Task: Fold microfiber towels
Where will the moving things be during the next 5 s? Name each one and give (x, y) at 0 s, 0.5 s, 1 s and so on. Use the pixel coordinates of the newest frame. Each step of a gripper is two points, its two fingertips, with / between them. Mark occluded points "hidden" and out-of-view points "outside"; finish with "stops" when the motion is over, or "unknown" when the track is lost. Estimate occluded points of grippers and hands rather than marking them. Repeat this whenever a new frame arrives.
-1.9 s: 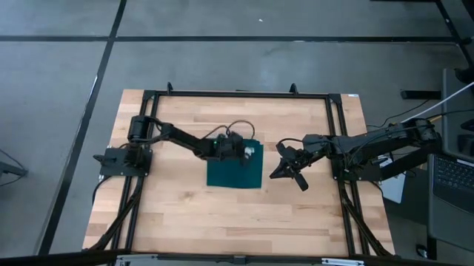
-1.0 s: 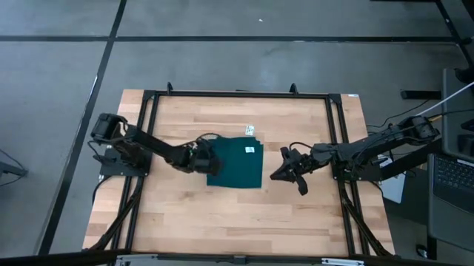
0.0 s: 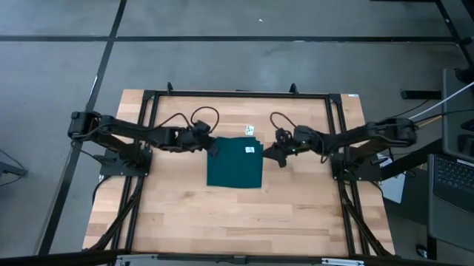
robot's left gripper: (216, 139)/(217, 140) (216, 148)/(217, 148) (216, 152)/(216, 152) (216, 153)/(216, 153) (218, 154)/(218, 154) (217, 153)/(218, 154) (217, 154)/(218, 154) (217, 156)/(217, 156) stops
robot's right gripper: (260, 155)/(260, 154) (253, 150)/(254, 149) (256, 146)/(259, 143) (256, 144)/(259, 141) (252, 147)/(256, 144) (250, 144)/(253, 142) (246, 149)/(249, 146) (250, 147)/(250, 147) (243, 142)/(246, 139) (245, 143)/(248, 141) (248, 145)/(252, 141)

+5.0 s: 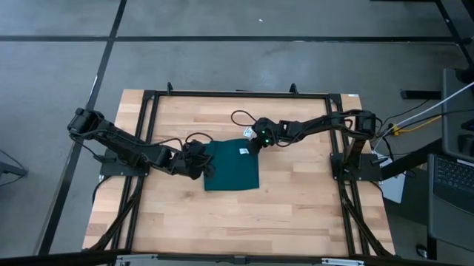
dark teal microfiber towel: (231, 166) (229, 168) (230, 168) (234, 168) (238, 168) (241, 168) (241, 168) (241, 168) (241, 168) (241, 168) (247, 168)
robot's left gripper: (215, 157)/(215, 157) (215, 158)/(215, 158) (213, 158)/(213, 158) (211, 159)/(211, 159) (210, 159)/(210, 159) (213, 156)/(215, 158) (226, 146)/(228, 147) (222, 142)/(224, 143) (215, 176)/(218, 177) (209, 178)/(212, 179) (213, 180)/(215, 181)
robot's right gripper: (248, 145)/(252, 141) (246, 146)/(248, 144) (250, 149)/(250, 149) (257, 150)/(257, 150) (264, 156)/(264, 156) (269, 152)/(273, 149) (279, 157)/(282, 154) (286, 158)/(288, 156) (286, 164)/(289, 161) (289, 160)/(291, 158) (293, 161)/(294, 159)

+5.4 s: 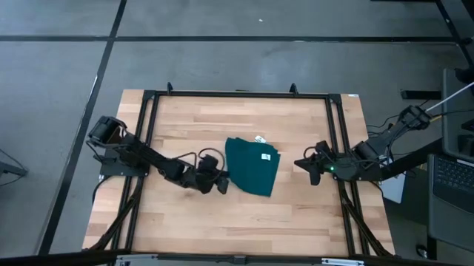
dark teal microfiber towel: (252, 167) (263, 170) (274, 175) (281, 174) (285, 171) (285, 166) (289, 163) (292, 161) (295, 159) (288, 157) (279, 156)
robot's left gripper: (230, 173)/(230, 173) (265, 182)/(265, 182) (276, 196)/(276, 196) (291, 176)/(291, 176) (303, 175)/(303, 175) (304, 166)/(304, 166) (309, 162)/(309, 162) (310, 144)/(310, 146) (288, 161)/(288, 161) (279, 150)/(279, 150) (268, 151)/(268, 151)
robot's right gripper: (295, 163)/(295, 162) (297, 162)/(297, 161) (298, 164)/(298, 163) (298, 160)/(298, 160) (305, 149)/(305, 148) (313, 145)/(313, 144) (316, 144)/(316, 142) (315, 146)/(315, 145) (317, 147)/(318, 146) (323, 145)/(323, 144) (325, 150)/(325, 148)

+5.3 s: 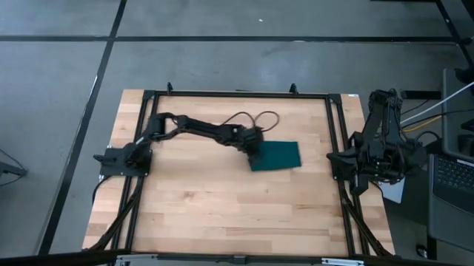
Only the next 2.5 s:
dark teal microfiber towel: (274, 156) (262, 156) (249, 156) (239, 156) stops
robot's left gripper: (254, 153)/(254, 153) (232, 148)/(232, 148) (220, 136)/(220, 137) (198, 138)/(198, 138) (188, 137)/(188, 137) (189, 137)/(189, 138)
robot's right gripper: (328, 155)/(328, 154) (329, 157)/(329, 156) (325, 152)/(325, 151) (325, 154)/(325, 153) (316, 157)/(317, 156) (312, 157)/(312, 156)

